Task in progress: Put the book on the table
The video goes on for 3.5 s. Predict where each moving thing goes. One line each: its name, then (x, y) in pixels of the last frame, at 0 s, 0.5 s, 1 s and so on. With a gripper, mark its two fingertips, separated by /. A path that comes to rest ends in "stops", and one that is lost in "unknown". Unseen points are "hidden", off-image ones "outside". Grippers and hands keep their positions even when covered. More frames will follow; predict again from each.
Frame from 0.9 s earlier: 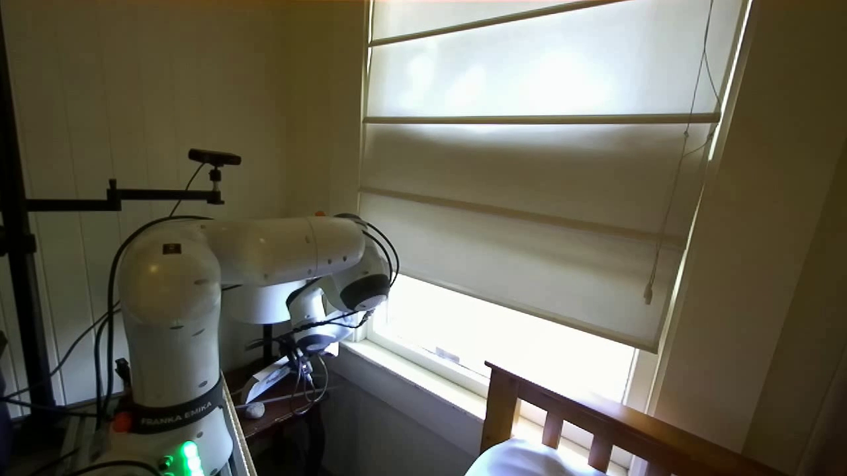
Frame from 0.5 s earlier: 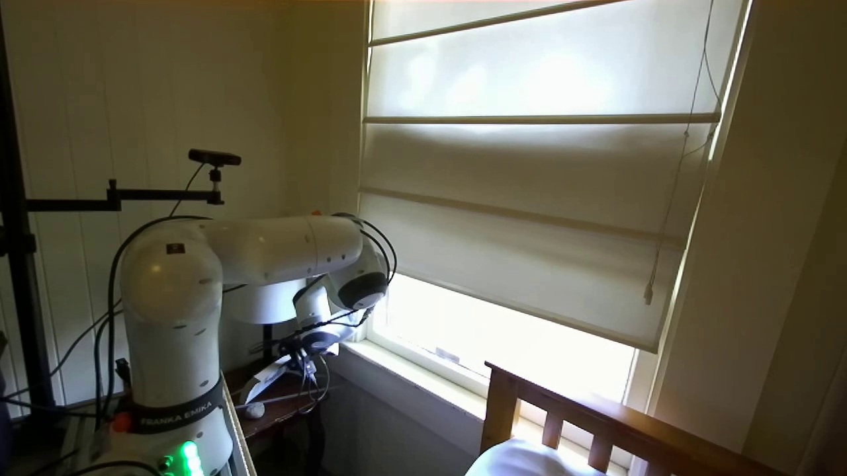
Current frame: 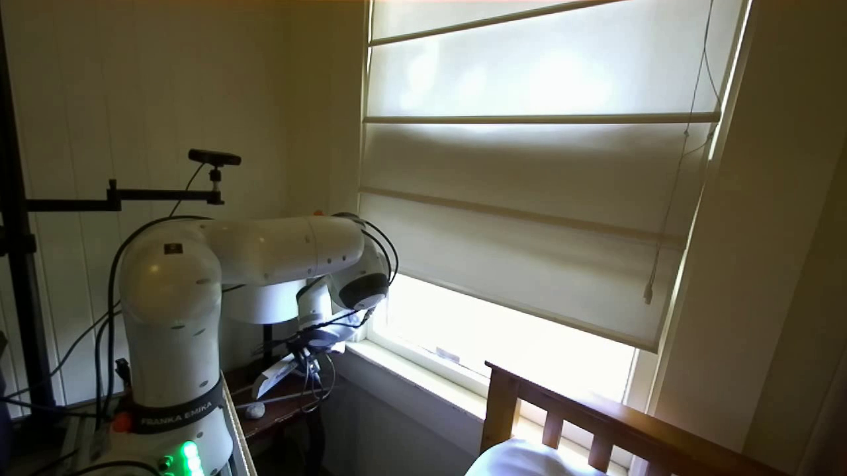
white book: (273, 377) (270, 367) (264, 379) (261, 388) (262, 391) stops
gripper: (290, 361)/(286, 356) (287, 352)/(284, 347) (281, 367)/(279, 361) (278, 382)/(276, 376) (280, 387)/(275, 373) (291, 393)/(282, 370) (299, 394)/(287, 374) (299, 391)/(289, 374)

